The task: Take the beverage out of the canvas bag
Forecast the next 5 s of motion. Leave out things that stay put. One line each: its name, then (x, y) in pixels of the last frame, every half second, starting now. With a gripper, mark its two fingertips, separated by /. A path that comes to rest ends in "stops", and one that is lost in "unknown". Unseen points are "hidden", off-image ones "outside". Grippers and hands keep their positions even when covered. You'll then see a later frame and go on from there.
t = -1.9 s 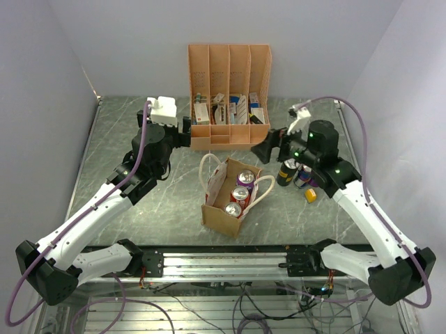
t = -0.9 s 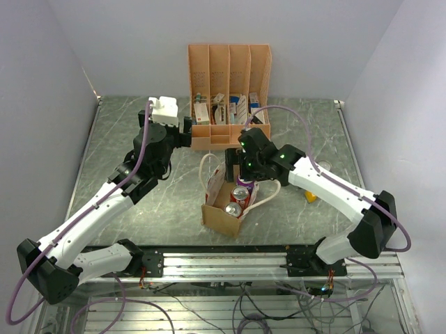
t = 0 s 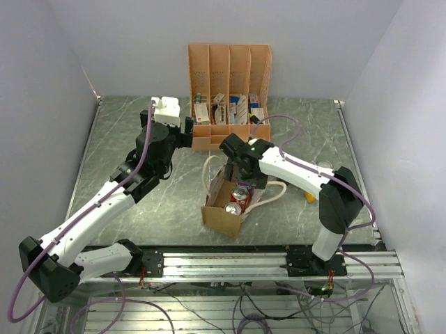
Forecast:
purple soda can: (245, 184) (244, 183) (243, 182) (240, 181) (236, 180) (233, 176) (235, 169) (254, 150) (278, 137) (286, 146) (289, 151)
robot's right gripper: (232, 179)/(255, 186) (231, 179)/(253, 186) (235, 181)/(250, 186) (233, 178)/(248, 184) (230, 172)/(245, 177) (228, 172)/(243, 174) (231, 170)/(244, 171) (248, 150)/(264, 150) (290, 131)/(307, 134) (284, 145)/(299, 146) (283, 152)/(298, 153)

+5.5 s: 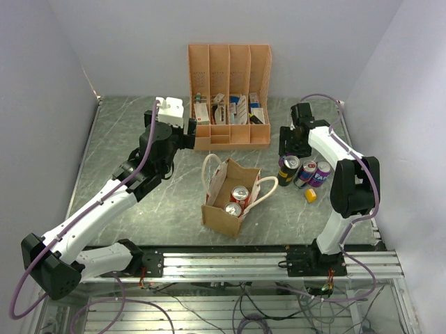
robot's right gripper: (282, 155)/(297, 156) (280, 153)/(299, 155) (284, 137)/(307, 140) (240, 141)/(262, 133) (216, 183)/(235, 172) (221, 189)/(241, 179) (227, 196)/(247, 187) (229, 199)/(248, 190) (230, 199)/(245, 191) (231, 198)/(246, 190) (230, 185)/(245, 179)

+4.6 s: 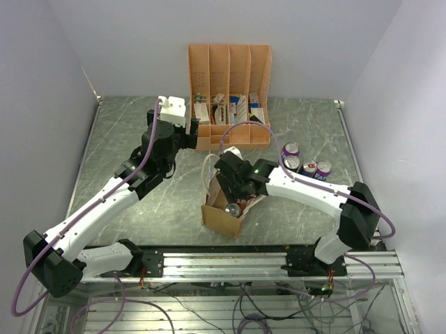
red cola can: (242, 198) (237, 189) (240, 184) (247, 167) (277, 134) (307, 131) (311, 140) (308, 149) (304, 158) (301, 161) (301, 161)
robot's right gripper: (231, 196)/(246, 188) (233, 182)/(247, 178) (238, 176)/(249, 175) (249, 158)/(259, 159) (279, 125)/(287, 130) (311, 122)/(323, 130) (319, 134)/(332, 141) (309, 144)/(324, 150) (301, 149)/(316, 152) (297, 154)/(312, 157) (296, 155)/(311, 158)

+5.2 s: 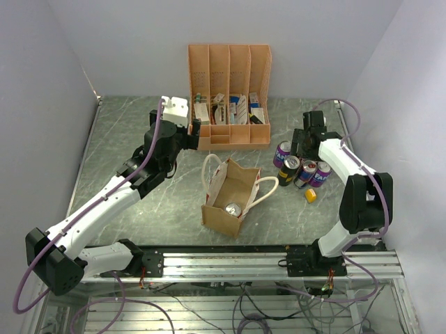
red cola can: (233, 214) (233, 214) (233, 214) (233, 214) (233, 214) (233, 214) (233, 214) (233, 211) (235, 204) (236, 197) (234, 188)
robot's right gripper: (296, 155)/(313, 158) (297, 143)/(317, 147) (260, 141)/(280, 135) (223, 187)/(237, 169) (223, 209)/(236, 188) (224, 217)/(236, 196) (224, 220)/(237, 201) (225, 219)/(233, 206) (228, 217)/(237, 204) (228, 202)/(239, 192) (232, 184)/(242, 179)

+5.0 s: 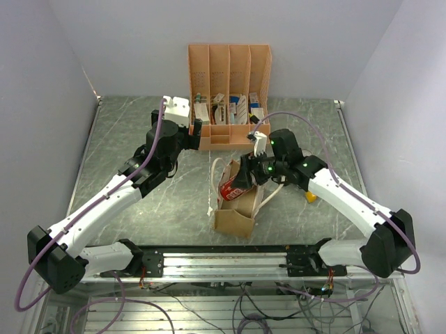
red cola can: (234, 188) (241, 168) (273, 138) hidden (323, 157) (321, 160) (319, 161) (319, 161) (319, 161) hidden hidden
robot's left gripper: (169, 121)/(196, 127) (169, 121)/(197, 127) (170, 122)/(197, 127) (170, 122)/(197, 127) (170, 122)/(197, 128) (170, 122)/(197, 128) (170, 122)/(197, 128) (170, 122)/(197, 128) (171, 122)/(198, 128) (173, 122)/(199, 129) (165, 114)/(193, 119)
robot's right gripper: (232, 184)/(242, 179) (240, 164)/(251, 160) (272, 133)/(287, 133) (317, 125)/(335, 130) (323, 145)/(338, 152) (317, 153)/(330, 160) (316, 152)/(329, 159) (314, 149)/(331, 159) (309, 138)/(330, 146) (253, 138)/(278, 133) (276, 139)/(303, 127)

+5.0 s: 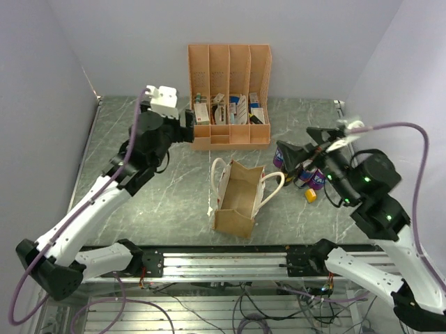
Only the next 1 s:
robot's left gripper: (163, 112)/(192, 118) (139, 105)/(169, 111) (141, 107)/(172, 112)
robot's right gripper: (279, 139)/(305, 127) (307, 136)/(336, 129) (304, 133)/(334, 127)

